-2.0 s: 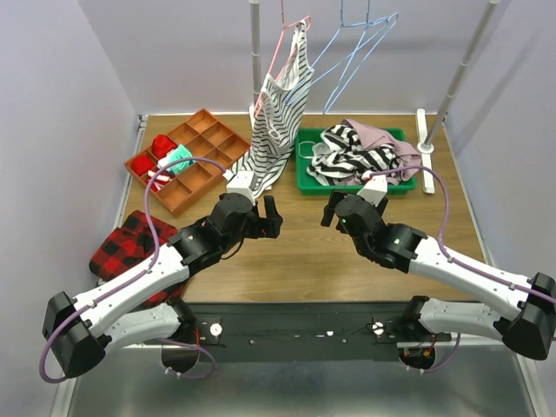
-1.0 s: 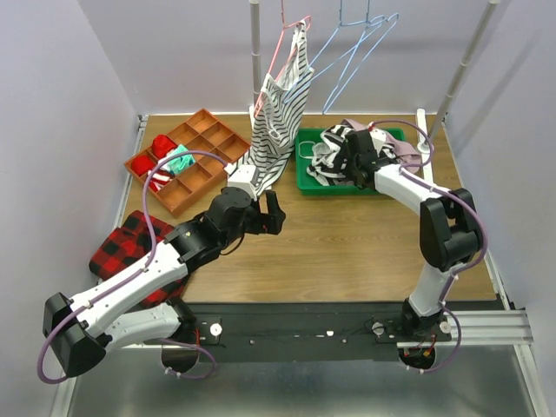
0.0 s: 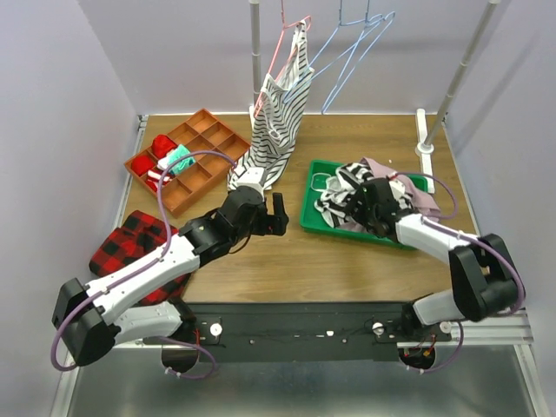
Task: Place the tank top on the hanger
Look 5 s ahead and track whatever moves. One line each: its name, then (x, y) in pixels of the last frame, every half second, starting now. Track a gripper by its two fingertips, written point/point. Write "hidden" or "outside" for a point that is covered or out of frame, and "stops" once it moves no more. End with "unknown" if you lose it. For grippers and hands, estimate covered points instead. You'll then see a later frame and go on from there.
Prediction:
wide-striped black and white tank top: (362, 196) (363, 211) (381, 216) (415, 229) (417, 228) (415, 218) (417, 186) (379, 161) (326, 183) (312, 230) (312, 230)
green plastic bin: (365, 204) (371, 219) (391, 221) (431, 224) stops
mauve garment: (393, 195) (400, 214) (416, 221) (452, 220) (452, 220) (449, 219) (444, 217) stops
robot's left gripper: (259, 215)/(287, 219) (268, 220)/(294, 219) (300, 221)/(326, 224) (342, 227)/(367, 233) (330, 231)/(356, 238) (312, 215)/(338, 221) (298, 198)/(327, 204) (264, 182)/(294, 185) (233, 187)/(263, 186) (248, 222)/(277, 224) (277, 240)/(299, 245)
robot's right gripper: (346, 209)/(367, 223) (362, 224)/(383, 241) (372, 192)/(396, 209) (384, 196)/(408, 213) (399, 215)/(415, 227) (427, 162)/(427, 162) (451, 122)/(451, 122) (414, 52)/(414, 52) (335, 158)/(337, 159) (339, 224)/(355, 228) (333, 258)/(349, 261)

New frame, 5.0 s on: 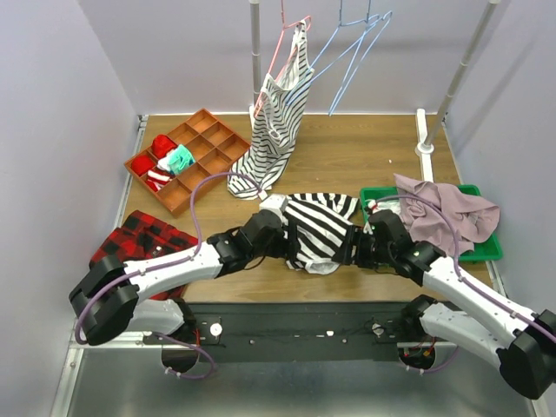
wide-striped black and white tank top: (312, 230) (312, 230) (313, 222) (283, 208) (281, 235) (281, 235) (283, 226) (289, 198) (280, 223) (281, 236) (285, 243)
robot's left gripper: (277, 240)/(299, 245) (297, 256)/(315, 263) (297, 223)/(297, 223) (291, 164)/(291, 164) (252, 211)/(270, 212) (258, 227)/(277, 228) (280, 212)/(280, 212) (225, 171)/(225, 171) (216, 196)/(218, 196) (234, 203)/(251, 201) (311, 192)/(326, 197)
robot's right gripper: (333, 258)/(349, 261) (332, 254)/(350, 258) (329, 237)/(347, 240) (321, 194)/(340, 197) (320, 210)/(340, 212) (310, 222)/(330, 224) (314, 208)/(314, 208) (357, 144)/(357, 144) (342, 137)/(342, 137) (328, 272)/(328, 272) (334, 286)/(334, 286)

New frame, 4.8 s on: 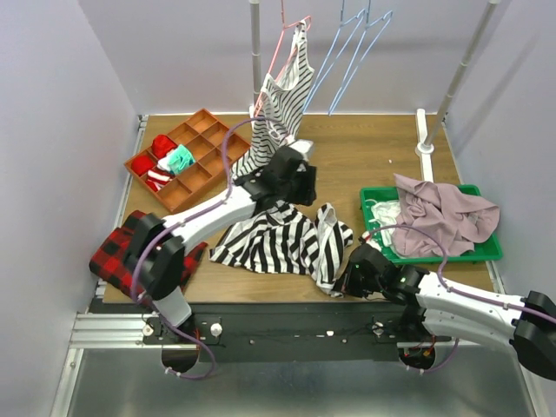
wide-striped black and white tank top: (285, 243) (285, 243) (283, 238) (286, 201) (290, 192) (285, 230) (286, 235) stops
robot's left gripper: (298, 191)/(314, 195) (319, 203)/(334, 211) (314, 215)/(314, 215) (259, 138)/(259, 138) (241, 118)/(241, 118) (251, 234)/(257, 234) (246, 216)/(256, 216) (252, 212)/(263, 214) stops
robot's right gripper: (334, 287)/(334, 287) (334, 285)/(334, 285) (337, 275)/(337, 275) (354, 181)/(354, 181) (358, 112)/(358, 112) (326, 242)/(346, 245) (341, 192)/(367, 201) (343, 92)/(374, 101) (345, 64)/(372, 72) (356, 84)/(375, 88) (380, 70)/(387, 72)

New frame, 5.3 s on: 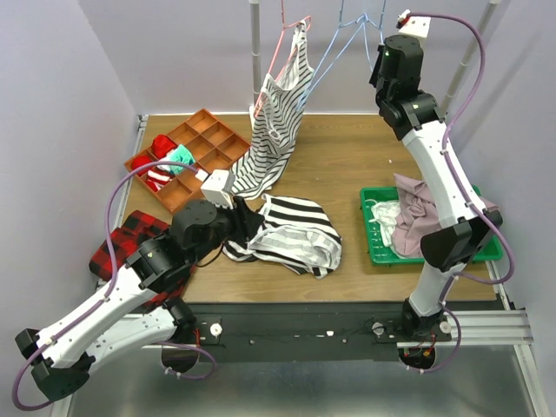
blue wire hanger: (375, 54) (376, 55) (376, 55) (377, 55) (389, 55) (398, 60) (387, 134) (316, 214) (319, 223) (323, 229) (325, 229)
robot's left gripper: (252, 214)/(264, 217) (251, 215)/(262, 217) (249, 214)/(261, 217) (249, 214)/(261, 217) (250, 215)/(261, 218) (248, 217)/(262, 218) (246, 228)/(261, 229) (245, 238)/(261, 238) (249, 220)/(249, 220) (251, 207)/(251, 207) (251, 204)/(251, 204)
robot's right gripper: (383, 65)/(389, 66) (379, 65)/(382, 65) (377, 65)/(379, 65) (375, 67)/(375, 67) (385, 62)/(385, 62) (395, 68)/(395, 68) (383, 138)/(383, 138) (320, 223)/(320, 223) (327, 236)/(327, 236) (330, 242)/(330, 242) (333, 243)/(333, 243)

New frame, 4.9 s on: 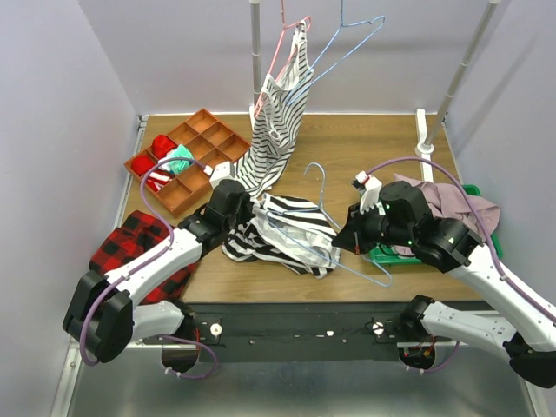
blue wire hanger: (326, 229) (319, 226) (308, 228) (296, 227) (285, 226) (283, 226) (281, 226) (280, 225) (279, 223) stops
robot's left gripper: (250, 205)/(250, 205) (254, 204)/(254, 204) (251, 202)/(251, 202) (247, 201)/(251, 200) (244, 199)/(256, 199) (273, 202)/(290, 210) (266, 190)/(281, 195) (277, 195)/(277, 195) (271, 195)/(271, 195) (266, 192)/(266, 192) (265, 192)/(265, 192)
robot's right gripper: (333, 242)/(333, 242) (327, 238)/(327, 238) (314, 238)/(314, 238) (295, 238)/(295, 238) (285, 235)/(285, 235) (282, 236)/(282, 236) (281, 236)/(281, 236) (282, 234)/(282, 234) (304, 216)/(314, 214) (329, 244)/(338, 245) (330, 250)/(335, 250)

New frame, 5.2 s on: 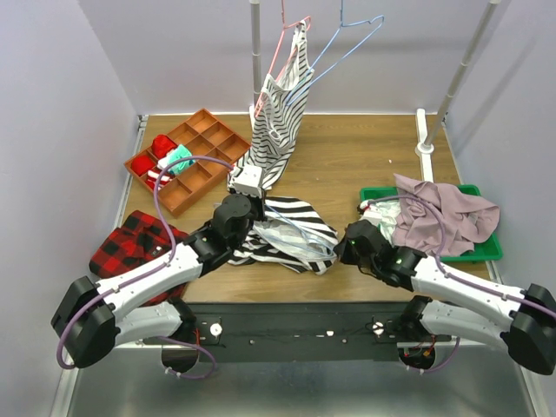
wide-striped black and white tank top: (281, 235) (283, 235) (284, 235) (283, 234) (280, 233) (280, 230) (284, 218) stops
blue wire hanger: (275, 220) (275, 217) (274, 215) (274, 214) (277, 208) (280, 198) (286, 173) (286, 170) (288, 178) (295, 183) (299, 184)
robot's left gripper: (264, 191)/(264, 191) (267, 191)/(267, 191) (263, 187)/(263, 187) (265, 187)/(265, 187) (273, 179)/(273, 179) (273, 172)/(273, 172) (276, 128)/(276, 128) (296, 124)/(296, 124) (304, 149)/(304, 149) (311, 147)/(311, 147) (300, 142)/(326, 158)
robot's right gripper: (336, 248)/(336, 248) (339, 238)/(339, 238) (343, 246)/(343, 246) (337, 231)/(337, 231) (319, 217)/(319, 217) (309, 191)/(325, 192) (319, 178)/(337, 169) (319, 169)/(335, 155) (314, 210)/(326, 197) (316, 220)/(324, 211) (322, 220)/(322, 220)

